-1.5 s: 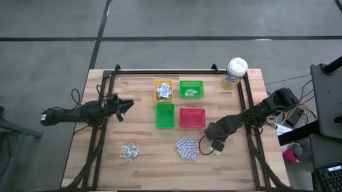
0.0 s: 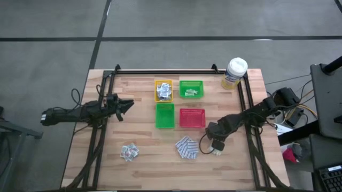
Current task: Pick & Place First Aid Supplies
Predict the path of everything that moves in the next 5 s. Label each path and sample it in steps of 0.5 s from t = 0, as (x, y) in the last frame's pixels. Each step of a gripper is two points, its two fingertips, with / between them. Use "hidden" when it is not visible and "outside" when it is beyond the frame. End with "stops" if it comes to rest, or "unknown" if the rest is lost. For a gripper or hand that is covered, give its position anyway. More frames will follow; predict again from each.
robot's right gripper: (219, 139)/(219, 138) (220, 138)/(220, 138) (213, 125)/(213, 125) (198, 95)/(198, 95) (192, 81)/(192, 81) (190, 85)/(190, 85) (191, 90)/(191, 90) (191, 89)/(192, 89) (195, 89)/(197, 87) (211, 115)/(212, 114) (218, 130)/(218, 128)

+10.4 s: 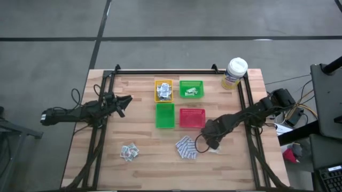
robot's right gripper: (216, 137)/(218, 135) (217, 137)/(219, 134) (217, 137)/(219, 134) (219, 137)/(219, 136) (221, 134)/(221, 134) (218, 133)/(218, 133) (204, 119)/(204, 119) (198, 96)/(198, 96) (195, 88)/(195, 88) (189, 86)/(189, 86) (192, 90)/(192, 90)

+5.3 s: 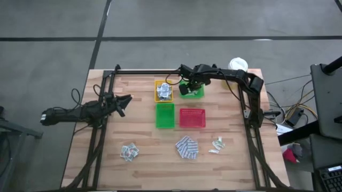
robot's right gripper: (192, 89)/(192, 89) (191, 89)/(193, 88) (199, 100)/(201, 98) (217, 118)/(219, 116) (224, 124)/(225, 123) (224, 127)/(226, 125) (226, 134)/(227, 132) (225, 136)/(226, 135) (226, 140)/(227, 138) (224, 139)/(226, 137) (223, 139)/(224, 136)

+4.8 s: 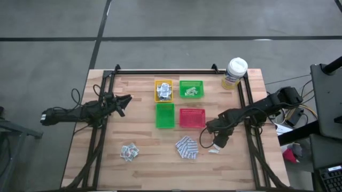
white and green packet: hidden hidden hidden hidden (219, 143) hidden (221, 140) (219, 135) hidden hidden hidden
robot's right gripper: (224, 139)/(225, 137) (222, 137)/(223, 135) (222, 138)/(224, 135) (221, 139)/(224, 135) (219, 138)/(222, 134) (220, 137)/(222, 135) (221, 135)/(221, 135) (219, 131)/(219, 131) (226, 124)/(226, 124) (221, 120)/(221, 120) (222, 116)/(222, 116)

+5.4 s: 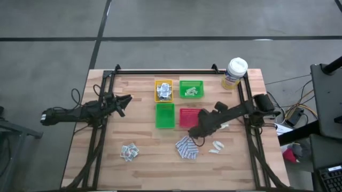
robot's right gripper: (216, 113)/(216, 113) (204, 96)/(204, 96) (193, 87)/(193, 87) (192, 83)/(192, 83) (191, 85)/(191, 85) (191, 88)/(191, 88) (191, 86)/(192, 86) (188, 91)/(191, 90) (208, 101)/(210, 100) (221, 114)/(224, 113) (223, 121)/(226, 120)

